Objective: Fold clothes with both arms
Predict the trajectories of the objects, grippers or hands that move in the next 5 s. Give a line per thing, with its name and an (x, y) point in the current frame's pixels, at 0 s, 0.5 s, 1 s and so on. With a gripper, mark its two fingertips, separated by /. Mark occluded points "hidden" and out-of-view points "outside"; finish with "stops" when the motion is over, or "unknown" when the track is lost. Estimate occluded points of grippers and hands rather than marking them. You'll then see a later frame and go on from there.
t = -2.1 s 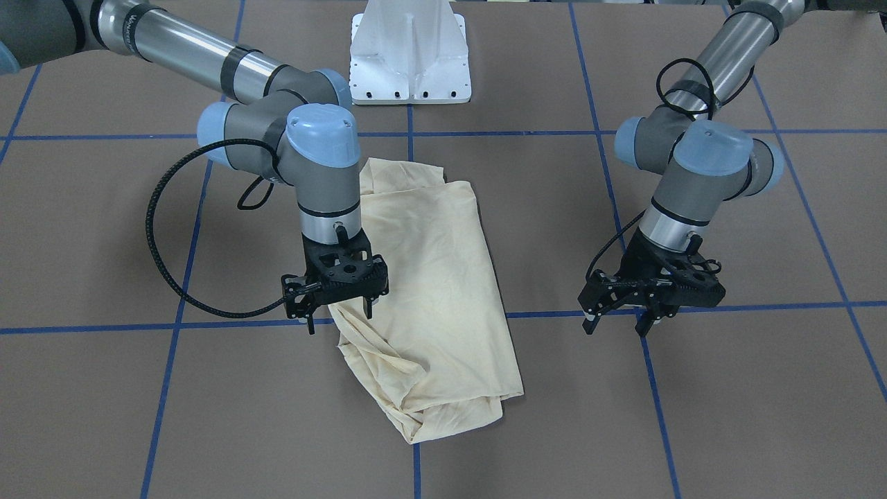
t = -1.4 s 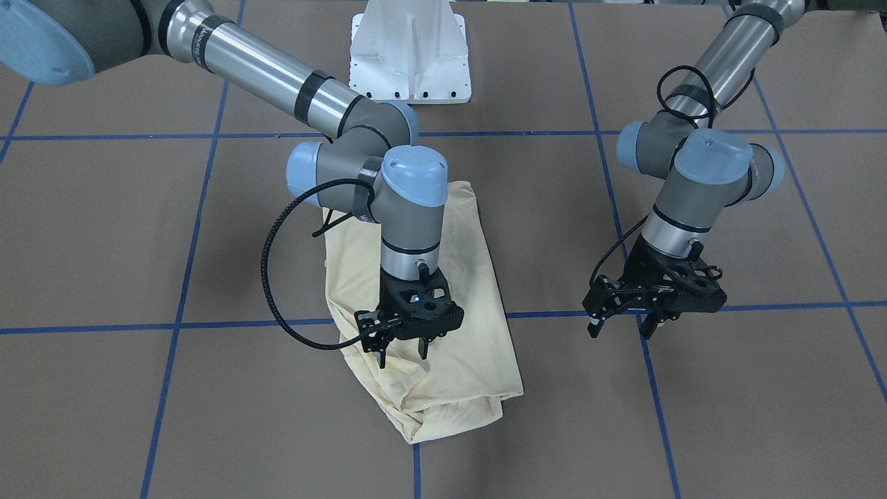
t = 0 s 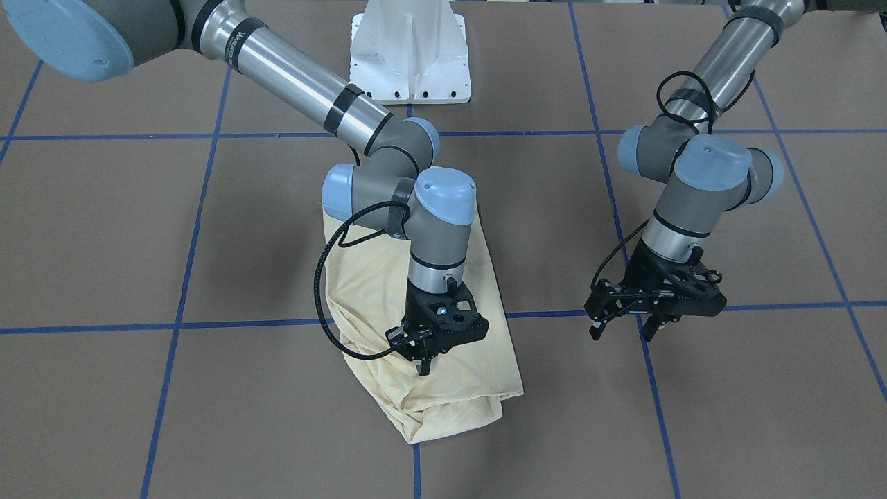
robot's left gripper: (642, 339)/(594, 337) (642, 339)/(594, 337) (641, 339)/(593, 337) (640, 339)/(592, 337) (639, 339)/(591, 337) (637, 339)/(589, 336) (636, 339)/(588, 336) (636, 339)/(587, 337) (634, 338)/(586, 335) (630, 336)/(583, 333) (620, 331)/(574, 329)
robot's right gripper: (422, 373)/(422, 373) (427, 374)/(418, 376) (435, 372)/(404, 379) (427, 374)/(402, 380) (412, 381)/(410, 382) (374, 403)/(373, 403) (348, 413)/(323, 419) (369, 401)/(312, 415) (372, 369)/(319, 385) (362, 363)/(310, 378) (333, 375)/(279, 392)

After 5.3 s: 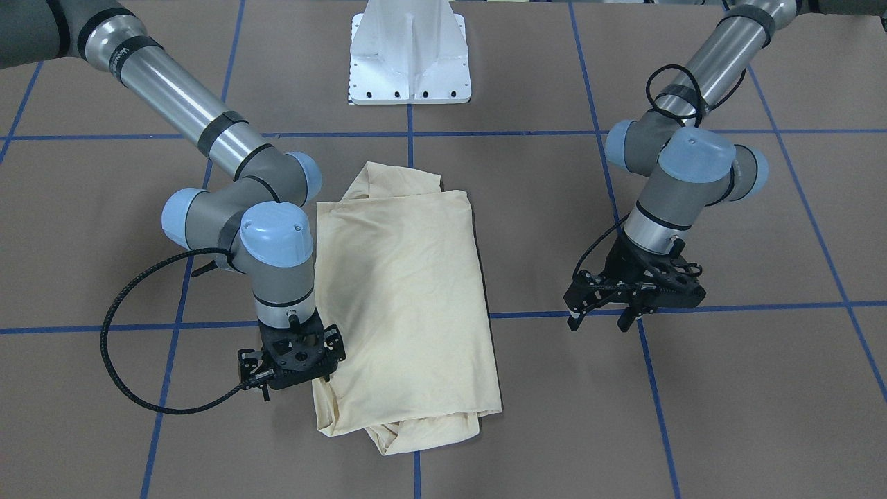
robot's left gripper: (619, 330)/(572, 328) (616, 328)/(570, 325) (608, 318)/(560, 313) (580, 290)/(534, 281) (511, 203)/(475, 194) (477, 176)/(443, 173) (472, 184)/(438, 186) (467, 193)/(436, 196) (468, 196)/(440, 200) (460, 197)/(443, 199) (450, 198)/(450, 198)
robot's right gripper: (324, 380)/(269, 397) (314, 379)/(259, 398) (304, 370)/(248, 390) (318, 337)/(264, 354) (329, 290)/(279, 296) (326, 256)/(280, 255) (334, 252)/(290, 248) stops

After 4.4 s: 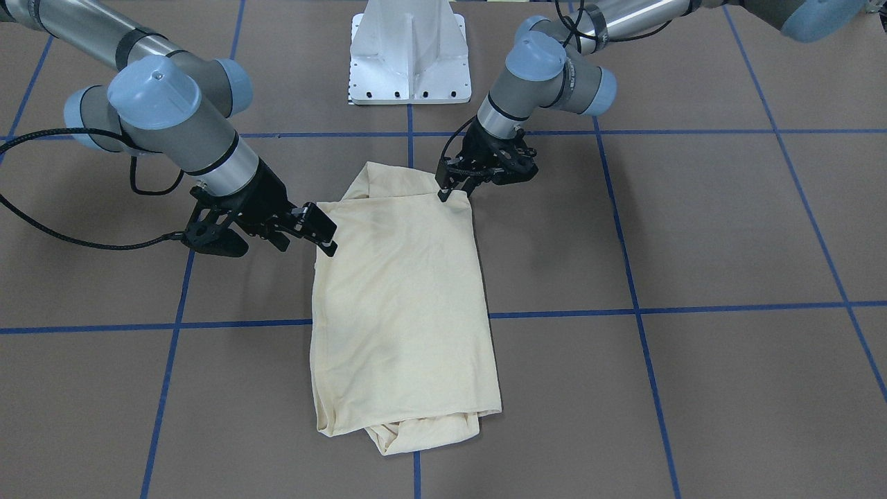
robot's right gripper: (333, 253)/(289, 249) (333, 253)/(289, 247) (357, 239)/(320, 225) (369, 206)/(336, 186) (369, 204)/(337, 184) (366, 209)/(335, 188) (363, 211)/(335, 192) (356, 211)/(341, 201) (355, 210)/(341, 201) (355, 208)/(344, 200) (349, 200)/(349, 200)

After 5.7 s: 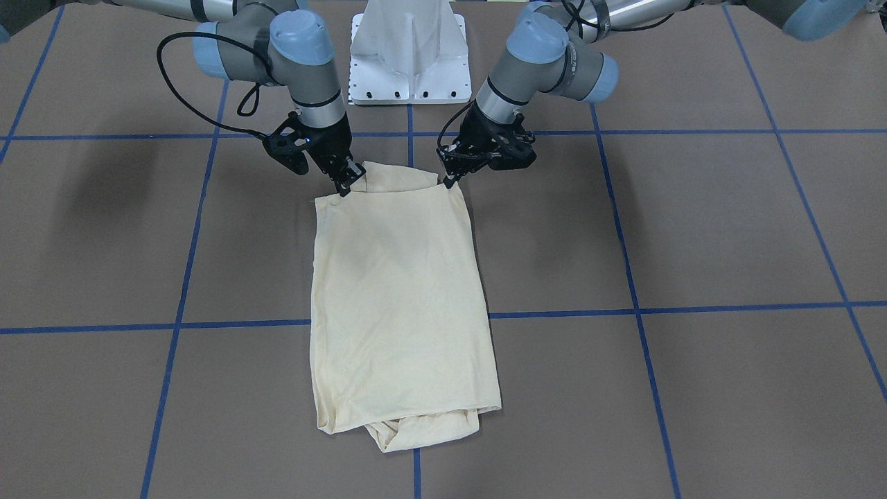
cream garment: (401, 309) (401, 287) (401, 265) (401, 242) (405, 257) (409, 275) (412, 285) (412, 287) (413, 290) stops
robot's left gripper: (447, 186)/(447, 186) (441, 143)/(441, 143) (444, 117)/(444, 117) (448, 125)/(448, 125) (469, 165)/(469, 165) (478, 227)/(478, 227) (499, 256)/(498, 256) (488, 287)/(488, 287) (494, 296)/(493, 296) (501, 304)/(501, 304) (513, 302)/(490, 307)
robot's right gripper: (345, 194)/(344, 194) (341, 157)/(341, 157) (336, 125)/(336, 125) (334, 152)/(334, 152) (319, 206)/(319, 206) (322, 259)/(321, 259) (339, 305)/(339, 304) (332, 315)/(331, 315) (339, 329)/(339, 329) (342, 335)/(341, 335) (345, 345)/(340, 342)

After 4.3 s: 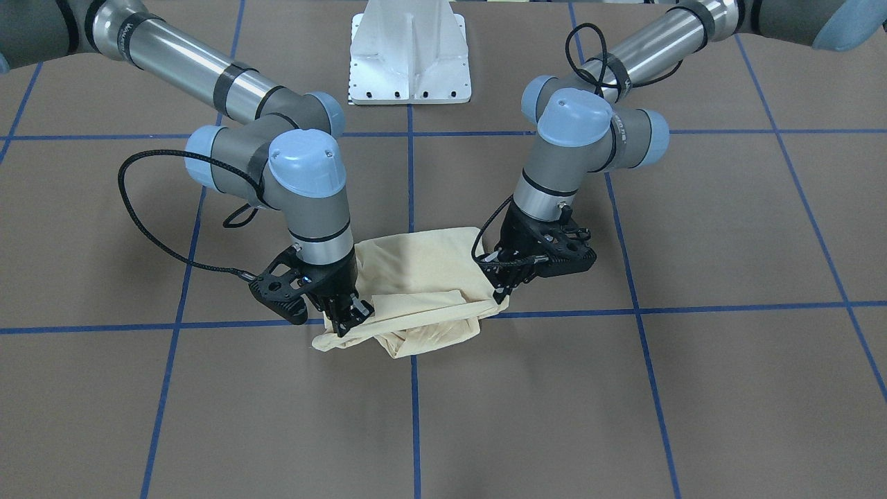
cream garment: (413, 291) (410, 293) (406, 295) (403, 297) (403, 297) (402, 297) (401, 297) (403, 299) (408, 303) (421, 307) (427, 308)
robot's left gripper: (499, 301)/(499, 301) (508, 305)/(497, 307) (522, 297)/(481, 304) (521, 295)/(476, 302) (501, 315)/(471, 320) (488, 334)/(468, 337) (479, 331)/(461, 334) (468, 329)/(465, 329) (482, 337)/(481, 337) (503, 332)/(502, 332) (520, 327)/(500, 331)
robot's right gripper: (342, 333)/(341, 333) (343, 341)/(342, 341) (354, 353)/(328, 337) (360, 362)/(318, 338) (355, 367)/(310, 343) (353, 368)/(306, 344) (346, 372)/(300, 347) (342, 374)/(295, 350) (341, 375)/(295, 350) stops

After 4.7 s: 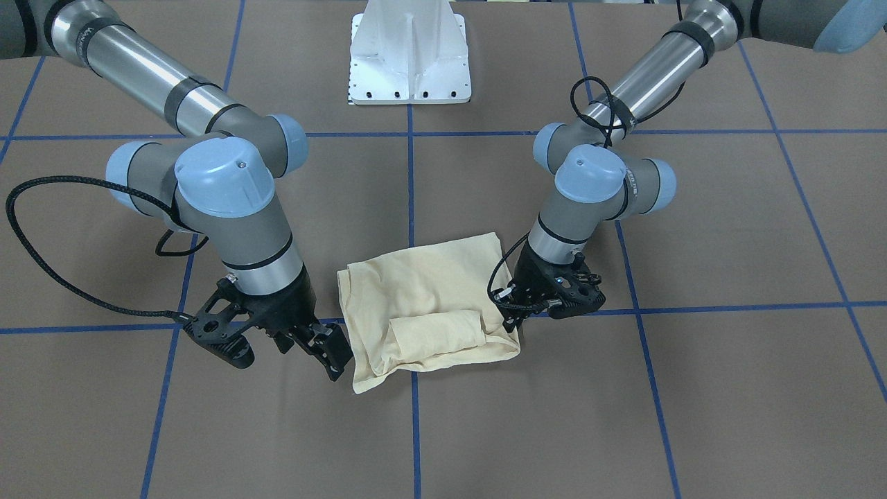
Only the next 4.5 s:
robot's left gripper: (509, 329)/(508, 329) (535, 328)/(499, 334) (609, 331)/(561, 330) (730, 300)/(674, 289) (877, 294)/(810, 285) outside outside outside outside outside
robot's right gripper: (336, 376)/(290, 351) (332, 378)/(285, 353) (268, 395)/(217, 373) (121, 400)/(58, 388) outside outside outside outside outside outside

